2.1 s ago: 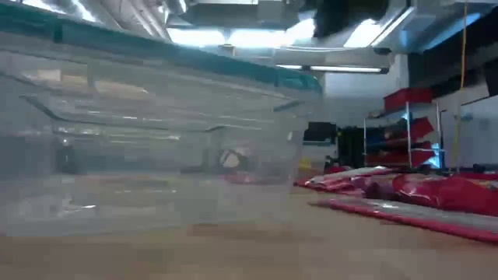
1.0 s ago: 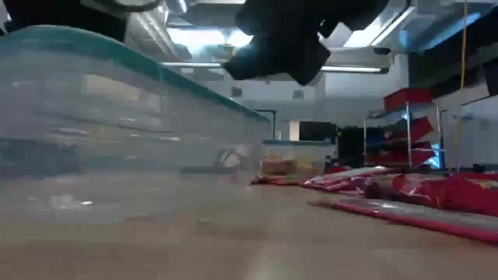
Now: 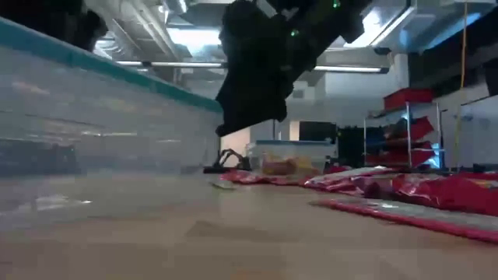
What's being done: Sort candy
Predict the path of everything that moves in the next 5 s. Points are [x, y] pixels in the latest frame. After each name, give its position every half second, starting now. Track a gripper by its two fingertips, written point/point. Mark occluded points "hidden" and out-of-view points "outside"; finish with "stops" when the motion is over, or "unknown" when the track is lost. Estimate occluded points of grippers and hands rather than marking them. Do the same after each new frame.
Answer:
clear plastic container: [93, 138] [93, 138] [96, 138] [126, 142] [152, 142] [153, 142] [157, 142] [159, 142] [159, 143] [164, 143] [164, 143]
clear lid with teal rim: [101, 68] [101, 70] [106, 70] [138, 86] [157, 96] [159, 96] [163, 96] [165, 94] [166, 90] [171, 91] [171, 92]
robot's left gripper: [98, 103]/[88, 107] [86, 111]/[75, 116] [126, 104]/[123, 109] [210, 112]/[211, 121] [231, 82]/[230, 82] [218, 145]/[218, 149] [216, 158]/[217, 160] [210, 163]/[211, 166] [220, 150]/[221, 151] [237, 39]/[239, 30] [157, 107]/[154, 104]
robot's right gripper: [207, 118]/[217, 129] [197, 177]/[209, 183] [283, 135]/[287, 133] [269, 85]/[271, 89] [304, 127]/[302, 134] [266, 149]/[270, 165] [254, 128]/[263, 147] [256, 104]/[254, 130] [303, 34]/[296, 65] [287, 52]/[297, 70] [298, 132]/[313, 139]

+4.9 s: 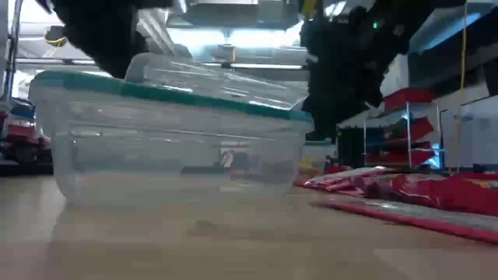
clear plastic container: [167, 143] [152, 145] [170, 148] [174, 143] [184, 139] [194, 137] [199, 138] [202, 138] [191, 139] stops
clear lid with teal rim: [174, 92] [156, 93] [171, 99] [168, 105] [177, 100] [187, 93] [194, 91] [198, 89] [188, 88] [184, 90] [187, 95]
robot's left gripper: [157, 102]/[154, 98] [162, 127]/[160, 129] [170, 128]/[167, 130] [184, 128]/[183, 131] [206, 123]/[206, 124] [224, 87]/[225, 82] [232, 161]/[236, 164] [239, 159]/[242, 161] [267, 46]/[272, 34] [189, 117]/[196, 119] [235, 125]/[241, 124]
robot's right gripper: [300, 124]/[315, 130] [306, 131]/[316, 144] [305, 94]/[318, 108] [268, 142]/[282, 153] [268, 75]/[271, 107] [295, 137]/[298, 149] [264, 113]/[266, 135] outside [297, 67]/[307, 83] [283, 127]/[295, 141] [153, 5]/[172, 46]

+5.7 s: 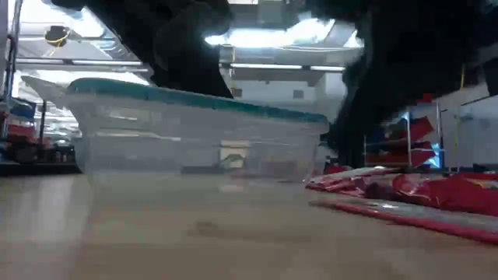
clear plastic container: [196, 139] [200, 139] [212, 140] [209, 141] [188, 136] [167, 131] [152, 135] [137, 139] [150, 141] [201, 141] [201, 141]
clear lid with teal rim: [191, 101] [194, 101] [205, 102] [204, 95] [186, 81] [167, 66] [154, 71] [142, 77] [152, 88] [195, 105] [195, 105]
robot's left gripper: [233, 123]/[239, 121] [232, 136]/[237, 135] [239, 163]/[246, 166] [241, 156]/[247, 157] [239, 156]/[245, 157] [232, 106]/[234, 103] [215, 99]/[217, 97] [211, 105]/[214, 103] [179, 113]/[182, 110] [223, 145]/[227, 145] [221, 146]/[225, 146]
robot's right gripper: [336, 135]/[331, 142] [294, 124]/[300, 141] [285, 57]/[282, 87] [371, 15]/[332, 27] [289, 118]/[273, 93] [252, 56]/[252, 55] [220, 16]/[218, 16] [227, 58]/[221, 60] [297, 116]/[297, 114] [247, 42]/[238, 66] [342, 175]/[334, 172]

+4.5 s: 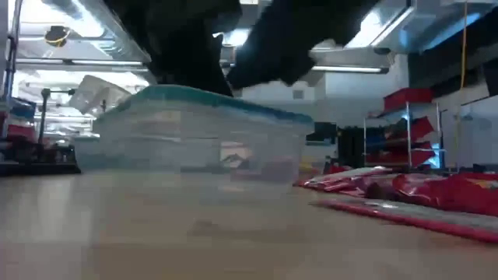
clear plastic container: [201, 141] [201, 141] [201, 141] [212, 141] [216, 142] [216, 144] [210, 148] [204, 150] [197, 152] stops
clear lid with teal rim: [195, 105] [195, 105] [195, 105] [208, 101] [210, 101] [210, 94] [206, 72] [245, 61] [323, 58] [362, 87] [384, 138]
robot's left gripper: [223, 145]/[227, 145] [221, 146]/[225, 146] [221, 146]/[224, 147] [225, 165]/[231, 168] [232, 161]/[238, 165] [238, 159]/[245, 162] [214, 88]/[217, 89] [182, 3]/[187, 0] [173, 16]/[178, 13] [175, 31]/[179, 30] [176, 47]/[180, 48]
robot's right gripper: [236, 48]/[230, 70] [343, 169]/[335, 166] [278, 146]/[281, 158] [282, 66]/[268, 102] [329, 71]/[286, 66] [282, 107]/[265, 84] [251, 45]/[251, 45] outside outside [352, 35]/[352, 35] [371, 112]/[371, 112]

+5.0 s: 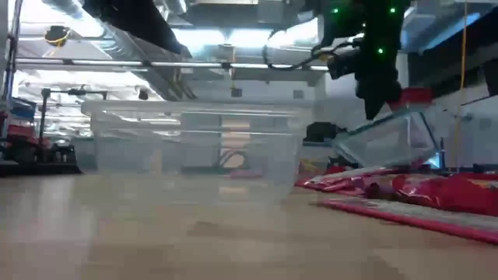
clear lid with teal rim: [385, 142] [370, 156] [367, 163] stops
long pink and silver candy packet: [347, 177] [347, 177] [347, 177] [347, 177] [346, 175] [341, 171] [335, 184] stops
blue candy packet: hidden hidden hidden hidden hidden hidden [362, 162] [366, 173] [361, 172] [329, 160] [259, 135]
robot's left gripper: [176, 47]/[180, 48] [177, 46]/[182, 47] [177, 46]/[181, 47] [177, 47]/[182, 47] [177, 47]/[182, 46] [177, 47]/[182, 46] [177, 47]/[182, 46] [177, 47]/[182, 46] [177, 47]/[182, 46] [177, 47]/[182, 46] outside
robot's right gripper: [371, 116]/[371, 116] [362, 140]/[362, 139] [364, 133]/[363, 131] [414, 146]/[406, 150] [400, 181]/[401, 181] [397, 187]/[397, 186] [397, 154]/[397, 153] [384, 154]/[384, 151] [374, 178]/[374, 176] [359, 151]/[359, 151] [249, 64]/[250, 64]

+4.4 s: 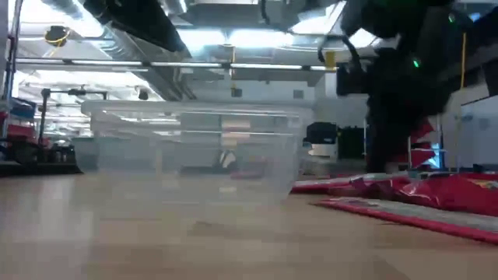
blue candy packet: [342, 165] [273, 140] [217, 132] [211, 179] stops
small pink candy packet: [383, 177] [383, 177] [383, 177] [383, 177] [383, 177] [383, 177] [383, 177] [325, 114] [242, 48] [211, 132] [209, 177]
robot's left gripper: [177, 47]/[182, 46] [162, 6]/[165, 0] [154, 2]/outside [154, 3]/outside [154, 3]/outside [156, 4]/outside [158, 6]/outside [158, 6]/outside outside stops
robot's right gripper: [370, 167]/[370, 167] [267, 62]/[267, 62] [239, 132]/[239, 132] [232, 132]/[235, 130] [307, 52]/[304, 54] [412, 169]/[403, 165] [421, 190]/[416, 187] [402, 138]/[402, 138] [259, 59]/[259, 59] [234, 131]/[236, 131] [258, 115]/[260, 112]

